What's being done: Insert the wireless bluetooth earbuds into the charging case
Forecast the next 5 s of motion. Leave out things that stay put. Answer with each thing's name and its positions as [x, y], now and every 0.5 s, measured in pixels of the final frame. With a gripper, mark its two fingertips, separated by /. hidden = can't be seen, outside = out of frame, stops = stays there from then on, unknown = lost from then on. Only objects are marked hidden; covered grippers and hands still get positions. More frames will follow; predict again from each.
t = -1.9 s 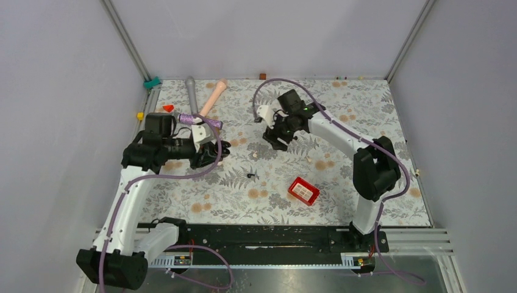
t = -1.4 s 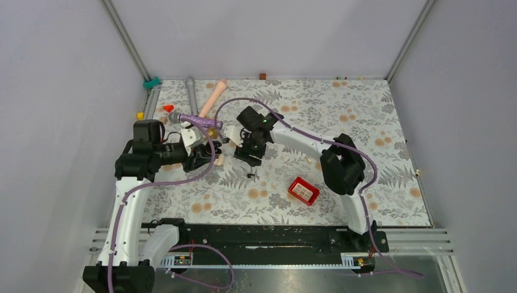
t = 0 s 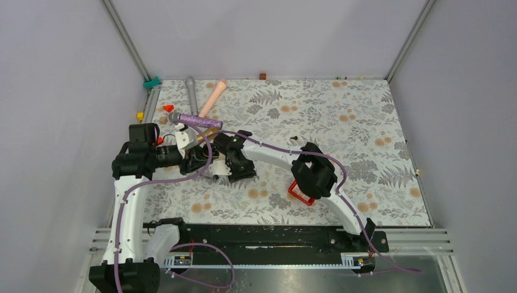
robot's right gripper: [252, 177]/[248, 169] [250, 177]/[249, 173] [260, 172]/[259, 168] [273, 160]/[275, 156] [276, 158]/[281, 155] [275, 156]/[283, 149] [275, 151]/[277, 144] [274, 158]/[276, 150] [278, 160]/[279, 153] stops

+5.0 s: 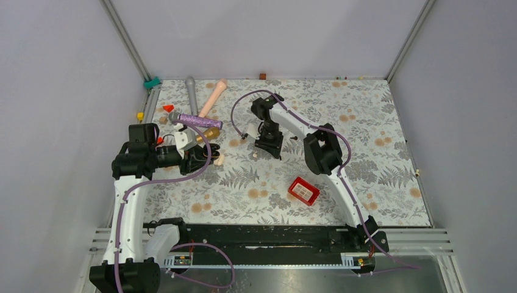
black earbud: [279, 156] [279, 157] [284, 154] [292, 141] [298, 124] hidden hidden hidden hidden hidden hidden
black charging case: [213, 151] [213, 151] [214, 148] [228, 144] [257, 139] [264, 143] [266, 145] [265, 145] [264, 145] stops
robot's left gripper: [212, 154]/[214, 160] [212, 154]/[213, 160] [213, 154]/[215, 159] [226, 146]/[227, 151] [256, 145]/[257, 148] [264, 148]/[265, 152] stops
robot's right gripper: [278, 159]/[279, 155] [278, 158]/[279, 156] [279, 151]/[280, 148] [291, 140]/[292, 137] [298, 121]/[301, 118] [278, 137]/[280, 133] [273, 141]/[275, 137] [271, 143]/[273, 139] stops

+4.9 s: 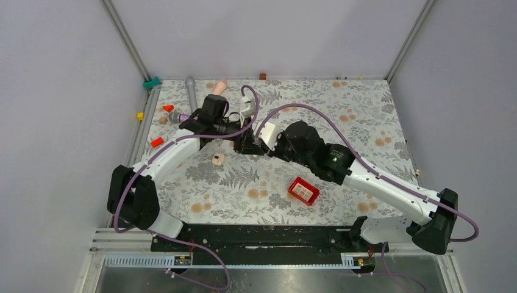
black earbud: hidden hidden [335, 184] hidden [335, 185] hidden hidden hidden hidden [326, 177] [326, 177]
black charging case: [262, 145] [253, 140] [247, 140] [244, 144] stops
robot's left gripper: [264, 149]/[265, 152] [259, 147]/[259, 150] [244, 145]/[245, 149] [243, 150]/[244, 155] stops
robot's right gripper: [272, 142]/[273, 141] [285, 136]/[288, 131] [334, 167]/[339, 159] [337, 182]/[336, 173] [337, 181]/[336, 171] [341, 186]/[339, 175] [335, 186]/[333, 174] [330, 186]/[328, 175] [324, 182]/[323, 171] [319, 171]/[321, 163] [325, 179]/[328, 174]

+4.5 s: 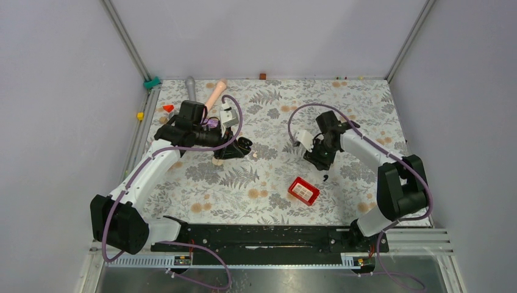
black earbud: [326, 177] [326, 177] [326, 177] [326, 177] [326, 177] [324, 178] [320, 180] [320, 180] stops
robot's right gripper: [319, 170]/[321, 162] [325, 179]/[328, 174] [324, 176]/[329, 172] [324, 178]/[330, 174] [317, 180]/[333, 173] [310, 179]/[328, 176] [305, 181]/[322, 178] [311, 180]/[323, 178] [313, 178]/[322, 176] stops

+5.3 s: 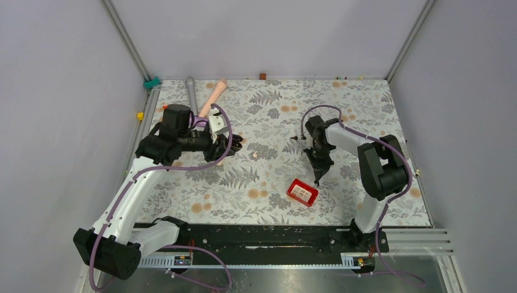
robot's right gripper: [317, 179]/[318, 179] [307, 172]/[325, 165] [328, 173]/[338, 153] [321, 178]/[320, 156] [318, 183]/[312, 162] [312, 176]/[306, 156] [302, 167]/[296, 147] [320, 175]/[308, 157] [314, 181]/[300, 164] [307, 180]/[294, 162] [295, 166]/[284, 149]

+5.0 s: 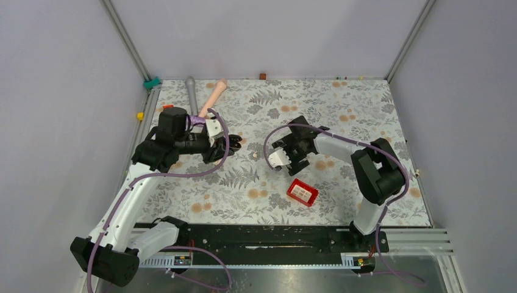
black earbud: hidden [295, 161] [295, 161] [295, 161] [295, 161] [294, 161] [292, 152] [290, 134] [281, 127] [272, 140] hidden
black charging case: [235, 142] [235, 142] [234, 143] [234, 143] [234, 143] [234, 143] [237, 142] [243, 142] [254, 143] [260, 149] [259, 149]
robot's left gripper: [233, 146]/[234, 152] [233, 146]/[234, 152] [232, 147]/[234, 153] [232, 147]/[234, 153] [232, 147]/[234, 153] [232, 147]/[234, 153] [233, 147]/[234, 152] [241, 147]/[243, 151] [254, 149]/[255, 153] [259, 154]/[259, 158] [260, 155]/[260, 159]
robot's right gripper: [294, 165]/[283, 147] [281, 149]/[279, 129] [291, 159]/[298, 149] [289, 161]/[298, 156] [290, 162]/[297, 159] [292, 161]/[297, 159] [292, 157]/[295, 156] [292, 131]/[294, 129] [281, 125]/[283, 121] [272, 137]/[274, 133] [267, 145]/[268, 141]

